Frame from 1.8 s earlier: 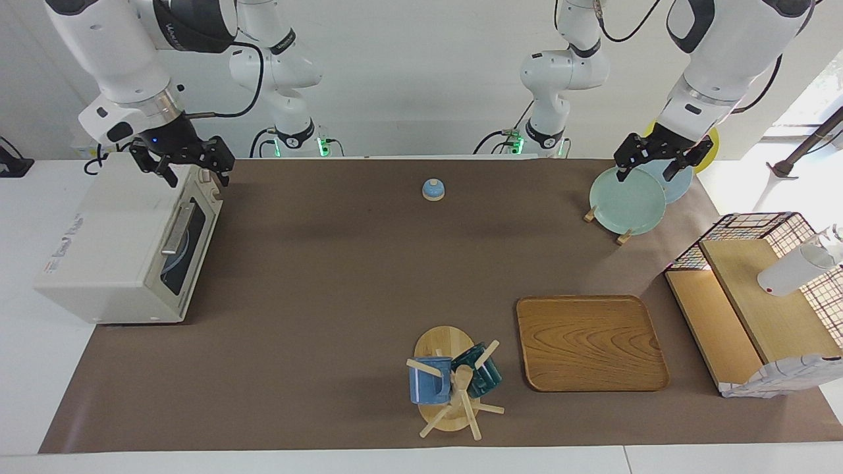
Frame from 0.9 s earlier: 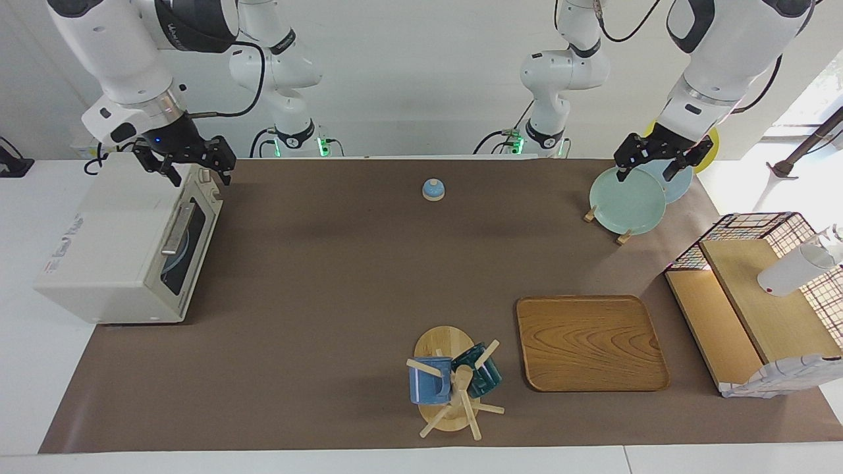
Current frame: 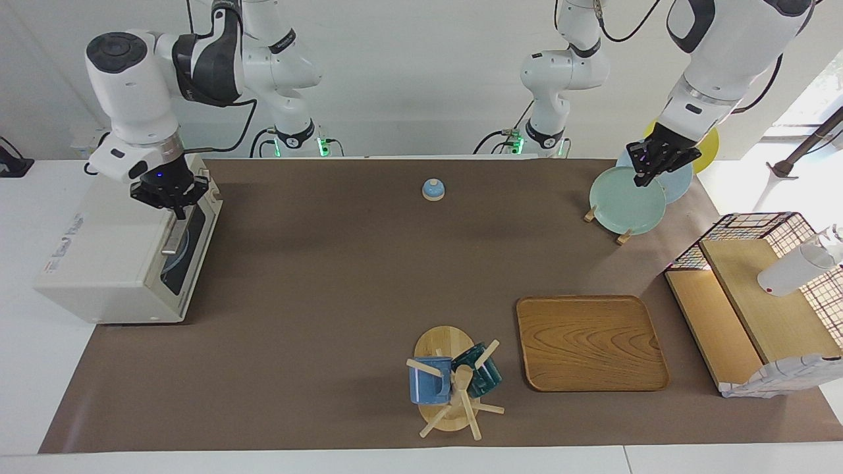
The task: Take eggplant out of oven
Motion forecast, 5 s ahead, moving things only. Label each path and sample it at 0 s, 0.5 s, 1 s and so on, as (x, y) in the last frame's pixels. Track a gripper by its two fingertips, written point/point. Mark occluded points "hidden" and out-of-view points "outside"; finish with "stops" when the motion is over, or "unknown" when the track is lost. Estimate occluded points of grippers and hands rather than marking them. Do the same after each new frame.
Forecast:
oven door with glass window: (187, 245) (188, 245) (195, 245) (208, 249) (226, 259) (229, 264) stops
robot's left gripper: (638, 183)/(645, 183) (638, 183)/(646, 183) (624, 179)/(666, 178) (627, 181)/(664, 181) (644, 184)/(644, 184) (643, 185)/(646, 184) (628, 182)/(666, 181) (626, 180)/(670, 179) (626, 180)/(670, 179) (634, 184)/(656, 184) (643, 185)/(644, 185)
robot's right gripper: (180, 216)/(180, 216) (171, 227)/(172, 227) (179, 233)/(179, 233) (238, 253)/(238, 253) (256, 269)/(257, 269) (263, 276)/(263, 276) (268, 276)/(269, 276) (256, 258)/(270, 256) (211, 246)/(244, 243) (215, 252)/(239, 249) (224, 251)/(227, 251)

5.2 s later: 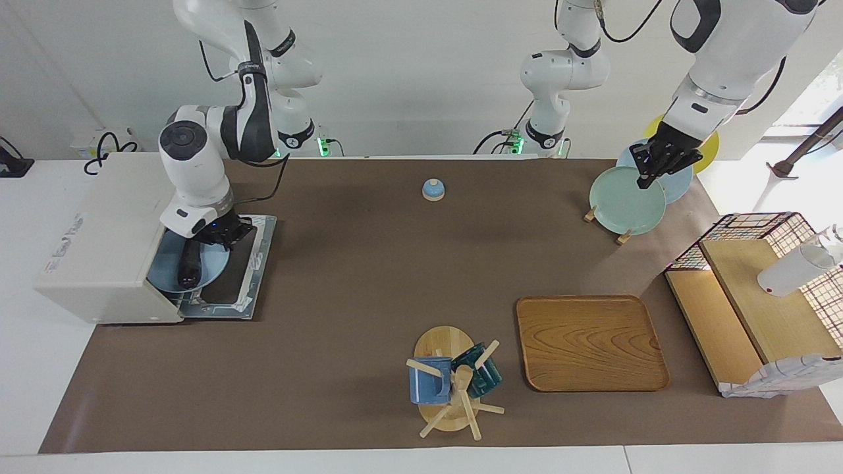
oven door with glass window: (229, 266) (229, 266) (229, 266) (229, 266) (229, 266) (229, 266) (229, 266) (229, 266) (228, 265) (212, 251) (191, 245)
light blue plate: (190, 259) (281, 248) (374, 253) (417, 254) (437, 258) stops
dark purple eggplant: (191, 262) (262, 258) (374, 254) (413, 257) (433, 259) (439, 257) (425, 258) (425, 258) (426, 258) (429, 260) (436, 266)
robot's left gripper: (643, 185)/(644, 185) (633, 185)/(656, 184) (615, 186)/(654, 189) (593, 196)/(629, 202) (590, 203)/(626, 209) (589, 203)/(624, 210) (547, 213)/(581, 220) (441, 238)/(475, 243) (415, 246)/(448, 250) (418, 260)/(440, 262) (425, 266)/(437, 267)
robot's right gripper: (228, 248)/(230, 248) (325, 235)/(326, 235) (420, 246)/(421, 246) (460, 246)/(461, 246) (467, 253)/(479, 251) (419, 235)/(419, 235) (292, 254)/(292, 254) (275, 261)/(276, 261) (268, 261)/(268, 261) (242, 238)/(242, 238) (179, 219)/(179, 219)

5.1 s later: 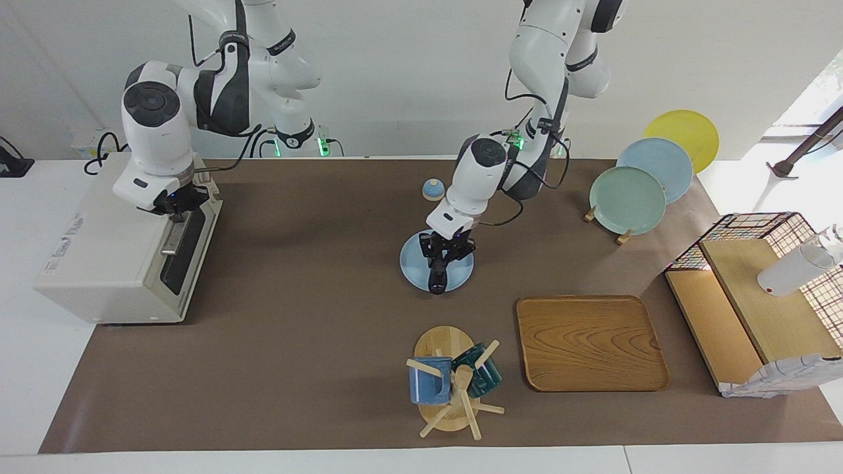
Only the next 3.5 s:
dark purple eggplant: (437, 267) (543, 292) (596, 322) (596, 341) stops
robot's left gripper: (429, 268)/(441, 269) (527, 288)/(540, 287) (588, 322)/(600, 320) (589, 338)/(602, 336) (585, 337)/(615, 335) (609, 302)/(648, 298) (627, 196)/(669, 194) (617, 168)/(658, 165)
robot's right gripper: (176, 218)/(176, 218) (195, 192)/(203, 190) (189, 195)/(232, 188) (197, 201)/(244, 194) (185, 196)/(232, 190) (182, 189)/(230, 183) stops

